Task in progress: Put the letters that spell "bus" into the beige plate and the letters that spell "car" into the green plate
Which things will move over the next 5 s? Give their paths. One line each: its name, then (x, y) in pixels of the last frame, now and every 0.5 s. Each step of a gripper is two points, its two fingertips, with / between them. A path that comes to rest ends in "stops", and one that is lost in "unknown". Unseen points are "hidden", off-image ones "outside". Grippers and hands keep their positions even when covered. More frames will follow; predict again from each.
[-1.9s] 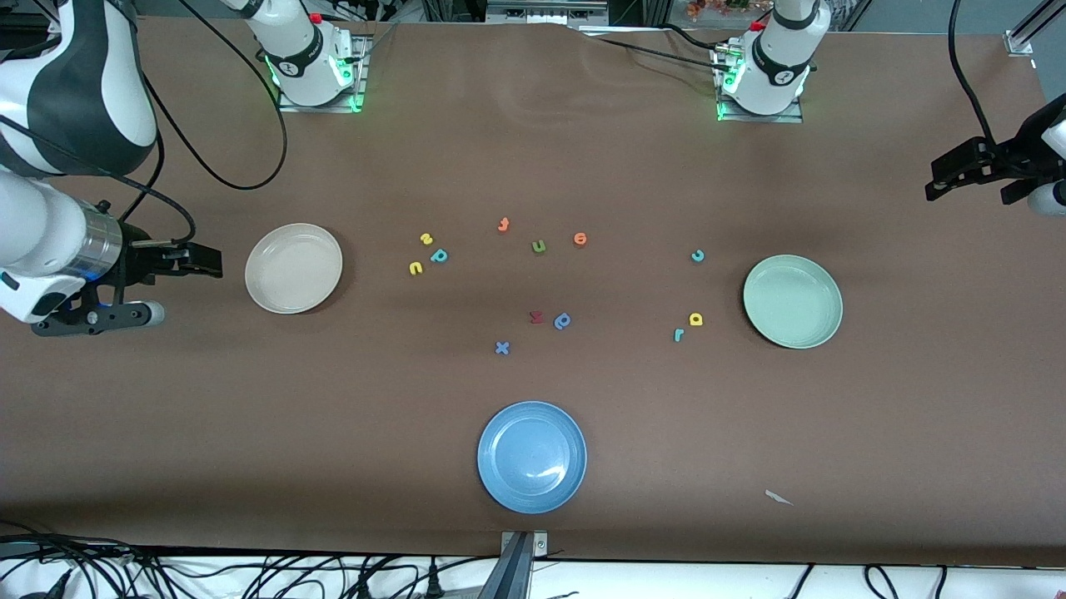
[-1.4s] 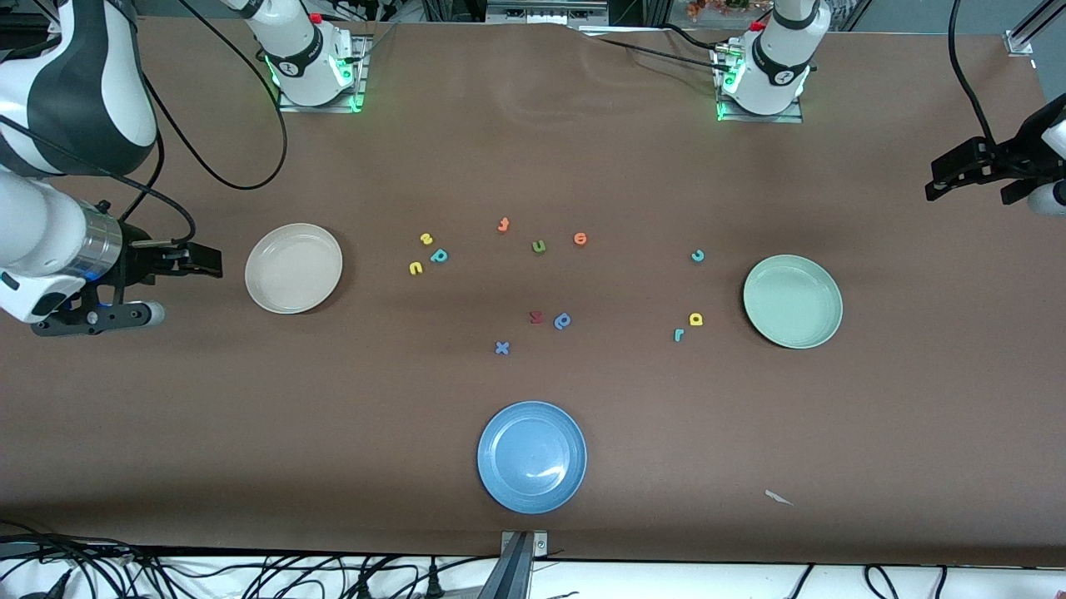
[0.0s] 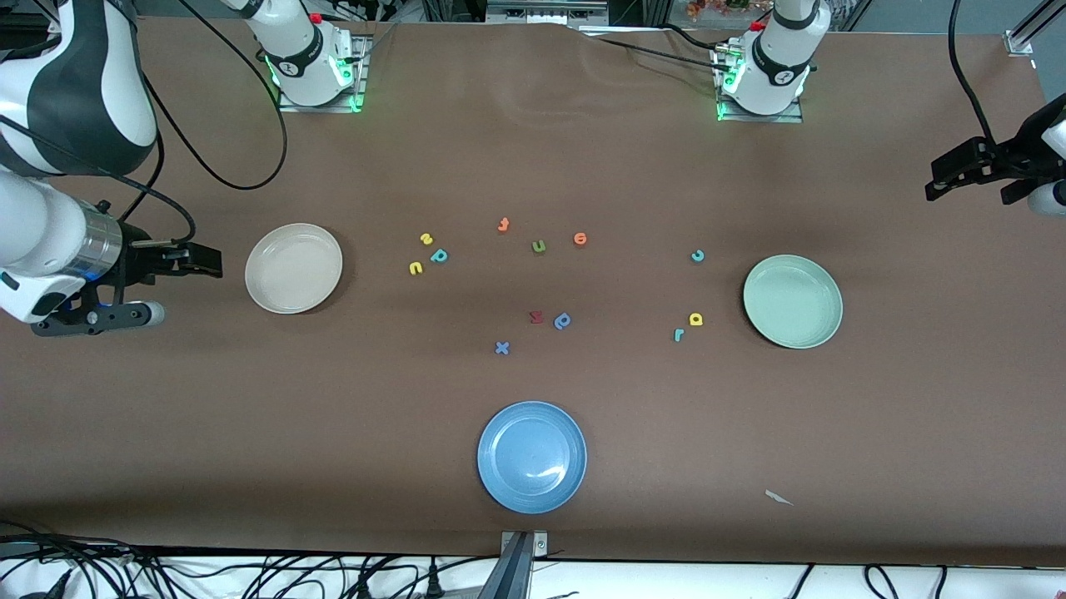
yellow letter s: (426, 238) (426, 238) (426, 238) (426, 238) (426, 238) (426, 238) (426, 238) (426, 238) (426, 238) (426, 239) (395, 249)
robot's left gripper: (930, 193)/(1000, 196) (930, 193)/(1000, 196) (930, 193)/(1000, 196) (930, 193)/(1000, 197) (926, 193)/(996, 197) (927, 192)/(997, 197) (904, 221)/(967, 223) (872, 249)/(930, 252) (807, 277)/(859, 283) (753, 299)/(800, 307) (705, 293)/(748, 299)
robot's right gripper: (158, 279)/(219, 272) (175, 277)/(235, 271) (277, 251)/(337, 252) (340, 256)/(392, 255) (388, 247)/(433, 243) (398, 241)/(439, 235) (405, 239)/(441, 233) (414, 239)/(444, 233) (418, 239)/(440, 234) (424, 238)/(434, 236) (406, 241)/(416, 240)

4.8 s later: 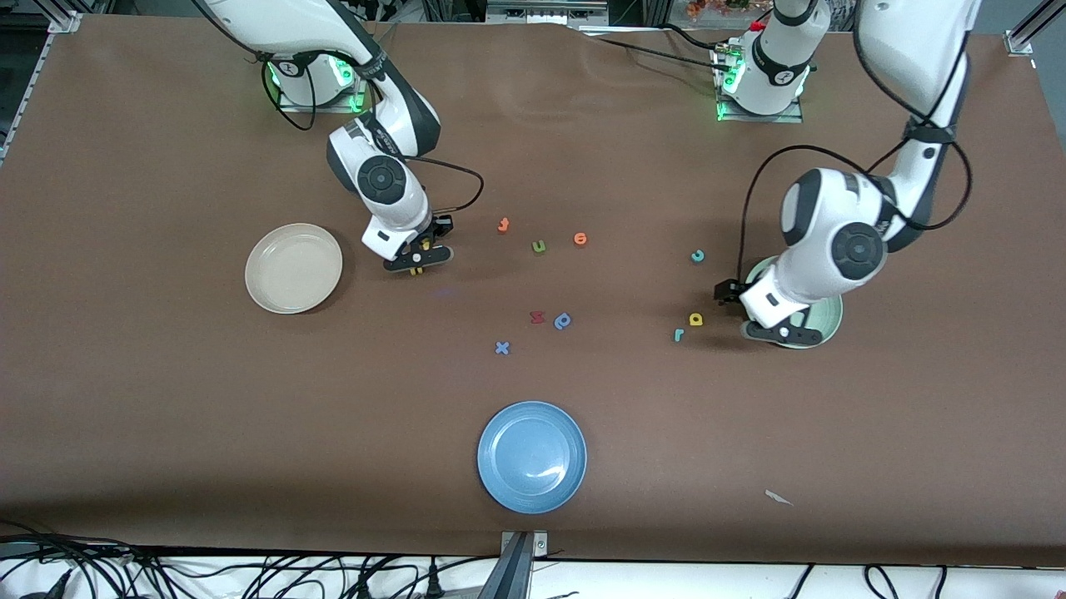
yellow letter s: (425, 241) (338, 265) (285, 280) hidden hidden hidden hidden (277, 275) stops
robot's left gripper: (721, 300)/(766, 306) (695, 279)/(737, 285) (685, 258)/(726, 266) (683, 251)/(723, 259) (686, 253)/(719, 260) (688, 254)/(715, 259) (687, 253)/(713, 259) (693, 255)/(707, 258) (694, 257)/(706, 259) (731, 269)/(744, 271) (771, 275)/(785, 277)
robot's right gripper: (421, 241)/(431, 239) (353, 246)/(365, 245) (281, 263)/(292, 262) (263, 269)/(274, 267) (255, 276)/(290, 268) (317, 266)/(362, 261) (374, 258)/(417, 257) (394, 263)/(434, 256) (394, 271)/(433, 259) (389, 274)/(426, 262) (394, 276)/(425, 265)

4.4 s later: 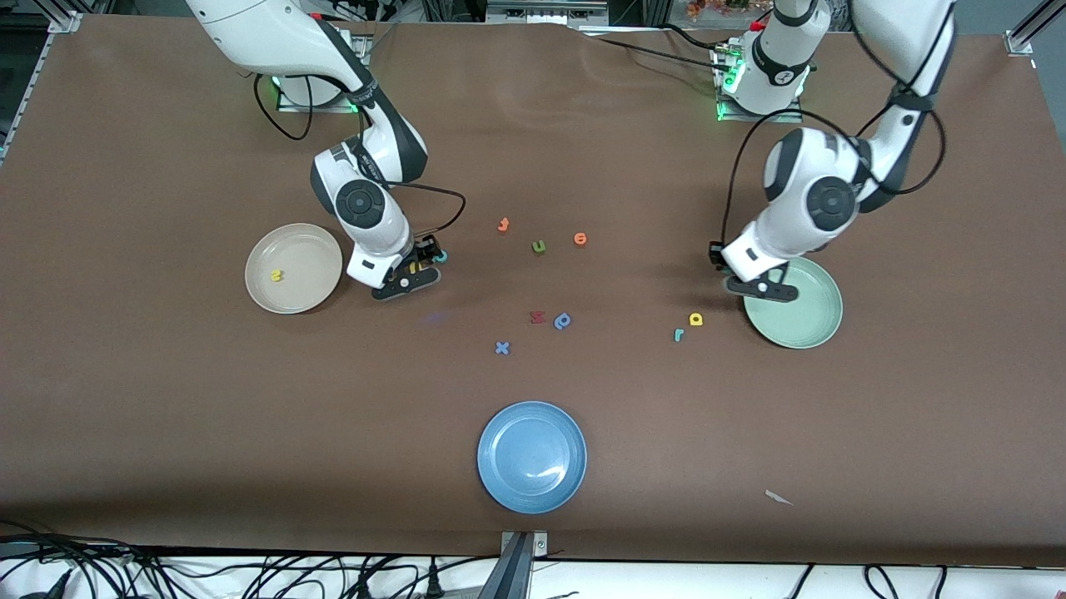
yellow letter u: (415, 268) (415, 268) (415, 268) (415, 268) (401, 273) hidden hidden hidden hidden (301, 265) (301, 265)
yellow letter a: (695, 319) (695, 319) (695, 319) (695, 319) (695, 319) (695, 319) hidden hidden hidden (728, 318) (775, 309)
robot's left gripper: (719, 266)/(731, 268) (769, 275)/(782, 278) (780, 284)/(794, 287) (775, 287)/(804, 292) (743, 287)/(771, 293) (698, 293)/(725, 299) (681, 312)/(709, 317) (679, 315)/(700, 319) (683, 317)/(695, 320) (705, 317)/(718, 319) (768, 305)/(782, 307)
robot's right gripper: (391, 273)/(429, 260) (393, 275)/(423, 264) (398, 276)/(426, 266) (406, 275)/(418, 270) (392, 273)/(404, 270) (309, 269)/(322, 267) (293, 263)/(305, 261) (286, 263)/(319, 259) (372, 240)/(417, 242) (415, 242)/(455, 248) (421, 242)/(457, 250)

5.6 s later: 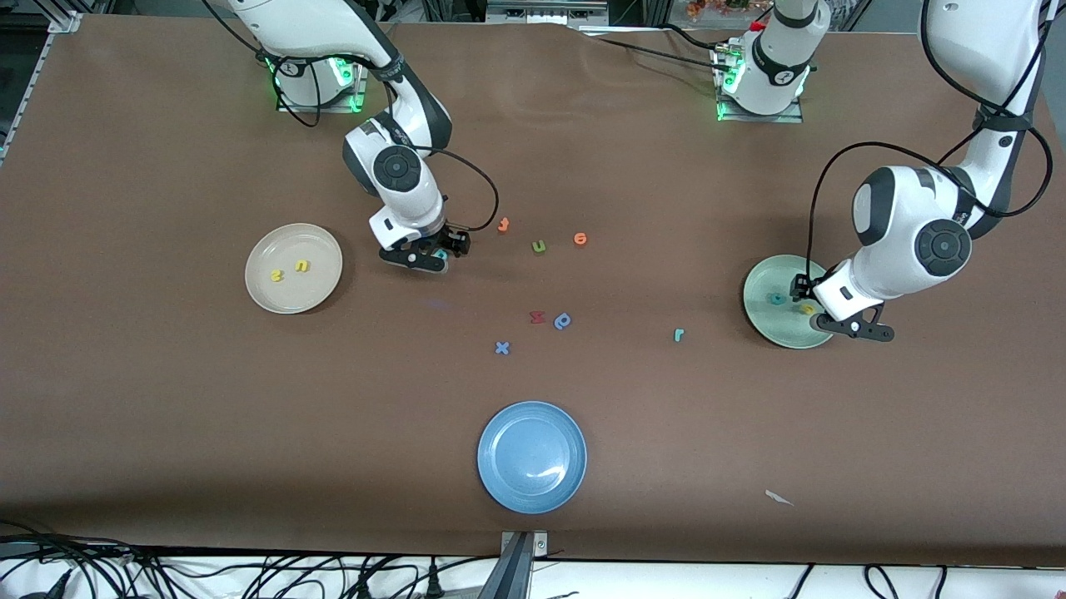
teal letter b: (440, 256) (440, 256) (440, 256) (437, 256) hidden hidden hidden hidden (306, 253) stops
teal letter r: (678, 334) (678, 334) (678, 334) (678, 334) hidden hidden hidden hidden hidden (811, 289) (811, 289)
robot's left gripper: (797, 297)/(823, 302) (783, 299)/(815, 306) (731, 311)/(761, 319) (689, 324)/(719, 333) (662, 323)/(691, 334) (667, 329)/(680, 334) (673, 334)/(680, 336) (739, 321)/(748, 323) (819, 293)/(827, 296) (818, 286)/(847, 295) (823, 283)/(872, 298)
robot's right gripper: (425, 246)/(457, 253) (428, 250)/(452, 255) (426, 251)/(450, 257) (434, 254)/(445, 256) (410, 248)/(422, 251) (324, 247)/(338, 248) (299, 245)/(312, 245) (292, 245)/(320, 245) (242, 241)/(295, 243) (184, 238)/(246, 242) (168, 249)/(231, 246)

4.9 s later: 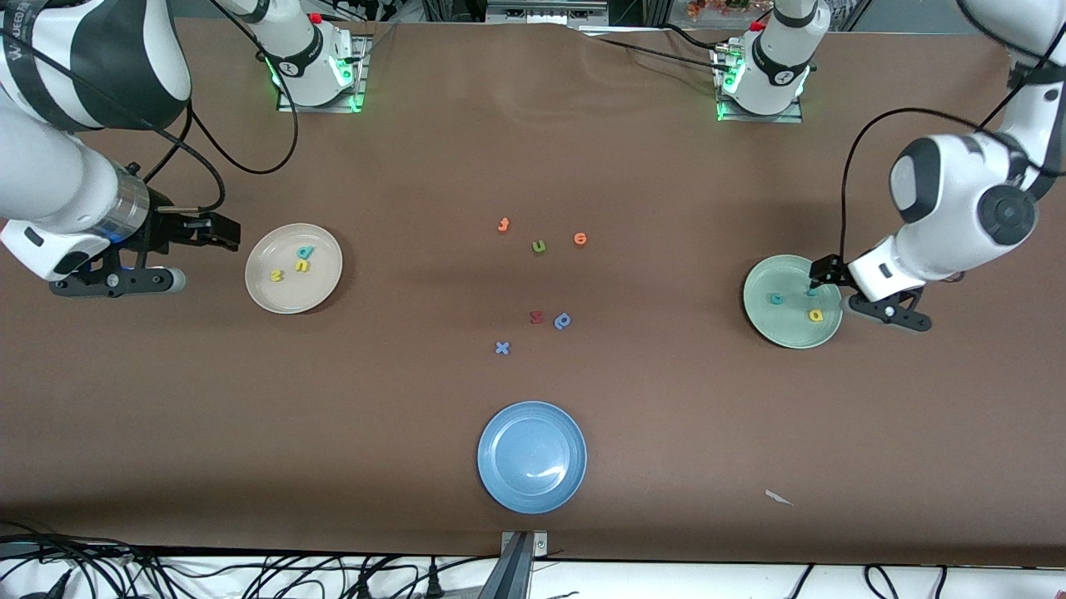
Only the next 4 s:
robot's left gripper: (815, 284)/(861, 299) (874, 221)/(933, 240) (927, 169)/(998, 182) (911, 202)/(982, 212) (910, 203)/(982, 207) stops
robot's right gripper: (171, 248)/(233, 245) (166, 253)/(228, 250) (140, 264)/(201, 259) (132, 259)/(195, 255) (137, 253)/(199, 252) (140, 251)/(201, 253) (141, 251)/(203, 253) stops

